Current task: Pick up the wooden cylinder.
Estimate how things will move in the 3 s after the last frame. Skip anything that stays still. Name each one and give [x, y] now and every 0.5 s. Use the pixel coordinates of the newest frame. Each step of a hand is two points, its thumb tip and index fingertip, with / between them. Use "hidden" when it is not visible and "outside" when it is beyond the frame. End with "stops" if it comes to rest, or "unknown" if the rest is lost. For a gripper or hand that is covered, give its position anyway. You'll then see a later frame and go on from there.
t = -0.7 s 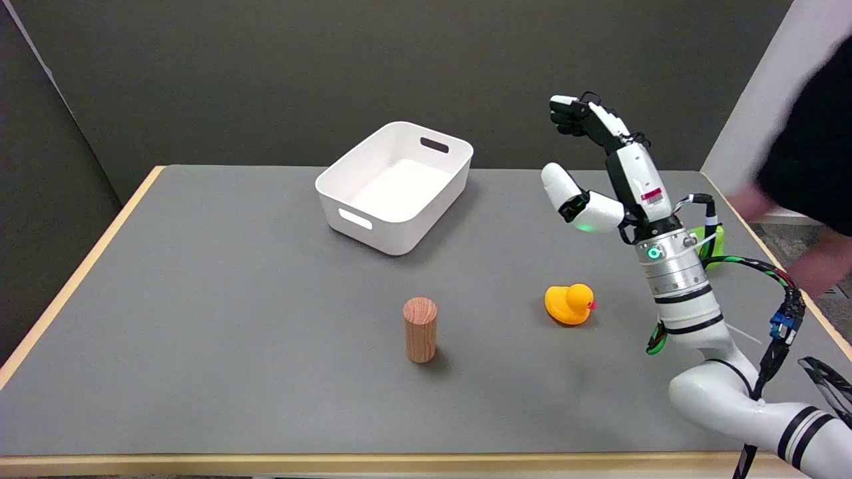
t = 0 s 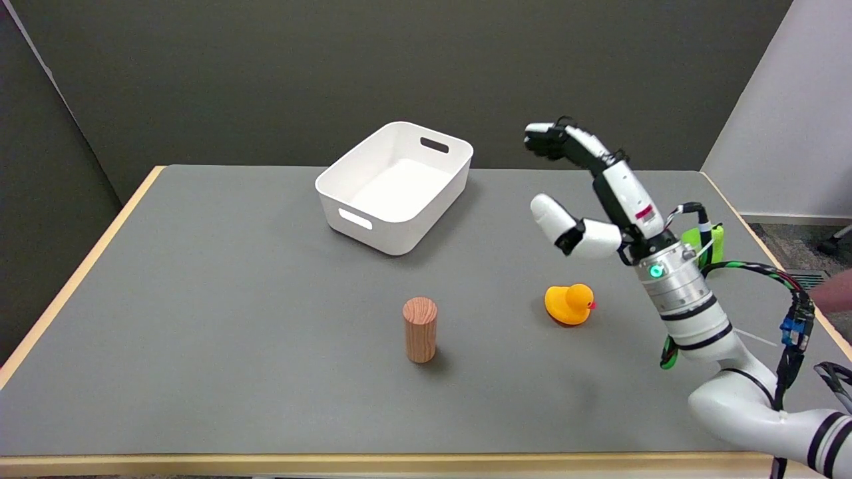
white and black five-fingered robot hand: [537, 200]/[527, 129] [494, 281]/[475, 205] [462, 327]/[443, 257] [445, 337]/[426, 276] [432, 340]/[414, 280] [419, 342]/[403, 283] [414, 337]/[402, 299]

